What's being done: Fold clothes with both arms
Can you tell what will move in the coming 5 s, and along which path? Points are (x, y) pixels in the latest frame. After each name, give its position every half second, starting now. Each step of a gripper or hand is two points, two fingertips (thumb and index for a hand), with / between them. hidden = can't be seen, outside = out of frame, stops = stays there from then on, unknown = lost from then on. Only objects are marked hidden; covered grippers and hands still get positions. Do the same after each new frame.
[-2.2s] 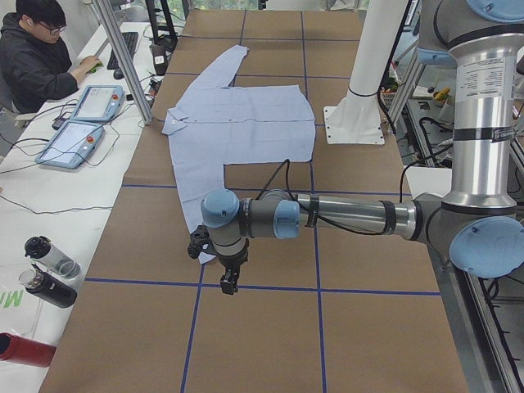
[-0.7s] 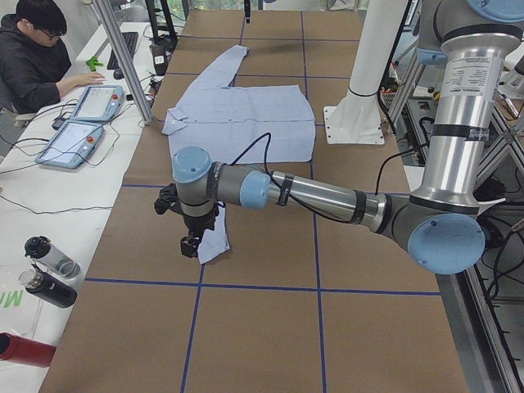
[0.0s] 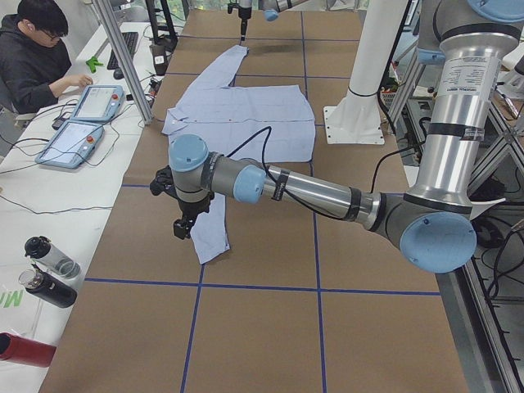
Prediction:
robot's right gripper: (244, 41)/(245, 35) (246, 50)/(247, 44) (248, 51)/(248, 45) (248, 50)/(250, 44) (247, 49)/(249, 44) (245, 50)/(247, 45) stops

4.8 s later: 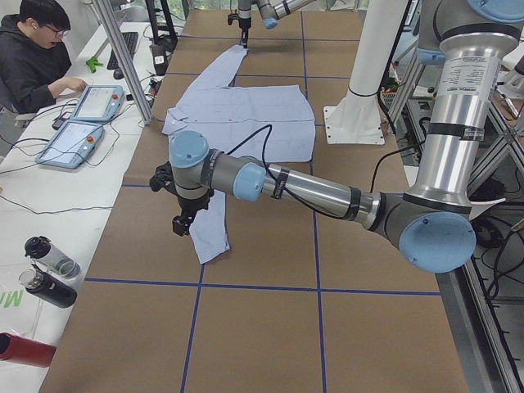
robot's left gripper: (186, 233)/(204, 210) (186, 231)/(203, 209) (185, 231)/(203, 208) (185, 231)/(203, 208) (185, 232)/(202, 209) (185, 243)/(201, 219) (181, 255)/(196, 231) (180, 255)/(195, 231) (178, 255)/(193, 231) (178, 256)/(193, 231) (183, 254)/(195, 229)
robot's right gripper: (247, 49)/(247, 48) (244, 48)/(244, 48) (239, 39)/(239, 39) (225, 34)/(225, 34) (217, 54)/(217, 54) (209, 80)/(209, 80) (201, 92)/(201, 92) (206, 108)/(206, 108) (209, 125)/(209, 125) (216, 136)/(214, 131) (216, 132)/(215, 122)

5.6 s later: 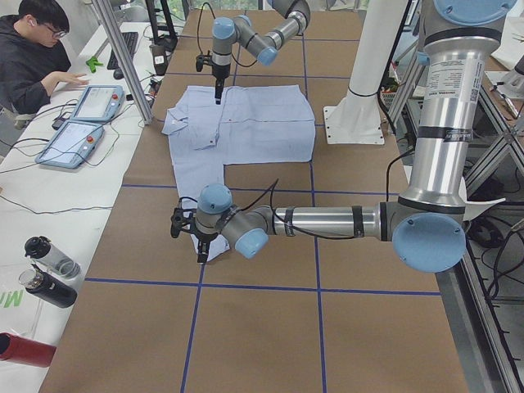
light blue long-sleeved shirt: (232, 142) (232, 142) (232, 142) (232, 142) (232, 142) (232, 141) (232, 141) (233, 138) (235, 134) (237, 131) (238, 127)
human hand: (86, 75)/(88, 82) (99, 75)/(103, 81) (103, 74)/(107, 80) (100, 73)/(106, 80) stops
robot's left gripper: (200, 258)/(204, 233) (208, 265)/(208, 243) (213, 263)/(213, 244) (214, 263)/(215, 246) (215, 264)/(215, 250) (215, 262)/(215, 254) (214, 252)/(214, 252) (208, 224)/(208, 224) (197, 166)/(197, 166) (201, 119)/(201, 119) (206, 92)/(206, 92)
robot's right gripper: (218, 105)/(221, 94) (224, 78)/(226, 68) (225, 70)/(227, 61) (225, 70)/(227, 60) (227, 69)/(229, 59) (228, 69)/(230, 59) (229, 68)/(231, 58) (233, 63)/(234, 53) (237, 55)/(236, 45) (239, 51)/(238, 42) (237, 41)/(236, 33)

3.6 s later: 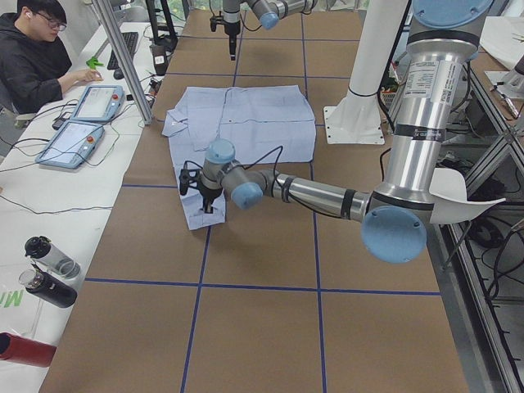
light blue long-sleeved shirt: (233, 137) (235, 133) (237, 130) (239, 126) stops
robot's left gripper: (205, 208)/(205, 208) (196, 151)/(196, 150) (204, 110)/(204, 110) (207, 87)/(207, 87) (210, 72)/(210, 72) (211, 79)/(211, 78) (221, 87)/(221, 86) (236, 94)/(236, 94) (238, 91)/(238, 90) (239, 93)/(237, 78) (237, 107)/(234, 89)
robot's right gripper: (234, 60)/(234, 50) (238, 54)/(237, 44) (238, 49)/(237, 39) (238, 40)/(236, 32) (239, 40)/(237, 32) (239, 40)/(238, 32) (239, 41)/(238, 32) (238, 41)/(238, 33) (238, 42)/(237, 33) (238, 42)/(237, 33) (243, 46)/(242, 39)

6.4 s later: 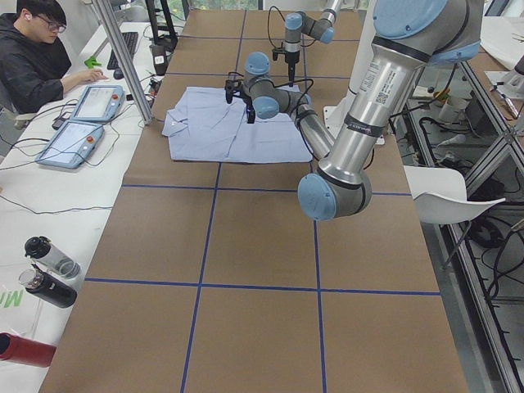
robot's left gripper: (249, 123)/(248, 104) (249, 123)/(248, 105) (249, 123)/(248, 105) (248, 123)/(248, 106) (248, 124)/(247, 107) (249, 129)/(248, 111) (262, 147)/(260, 130) (291, 159)/(286, 143) (307, 162)/(301, 147) (308, 164)/(302, 150) (308, 161)/(303, 152)

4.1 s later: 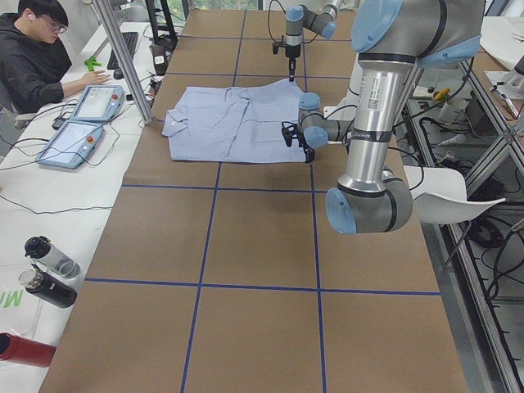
light blue long-sleeved shirt: (241, 124) (241, 124) (241, 123) (241, 123) (241, 123) (241, 122) (240, 121) (240, 120) (244, 118) (253, 117) (261, 117)
robot's left gripper: (307, 162)/(301, 148) (308, 164)/(302, 150) (308, 161)/(304, 152) (308, 158)/(305, 153) (309, 159)/(306, 155) (309, 161)/(307, 156) (308, 157)/(308, 157) (309, 143)/(308, 142) (314, 136)/(314, 136) (335, 125)/(335, 125) (328, 126)/(328, 126)
robot's right gripper: (292, 81)/(292, 81) (292, 81)/(292, 81) (291, 80)/(291, 80) (291, 80)/(291, 80) (291, 80)/(291, 80) (291, 80)/(291, 80) (290, 80)/(290, 80) (288, 72)/(288, 72) (298, 62)/(299, 62) (314, 57)/(314, 57) (303, 58)/(303, 58)

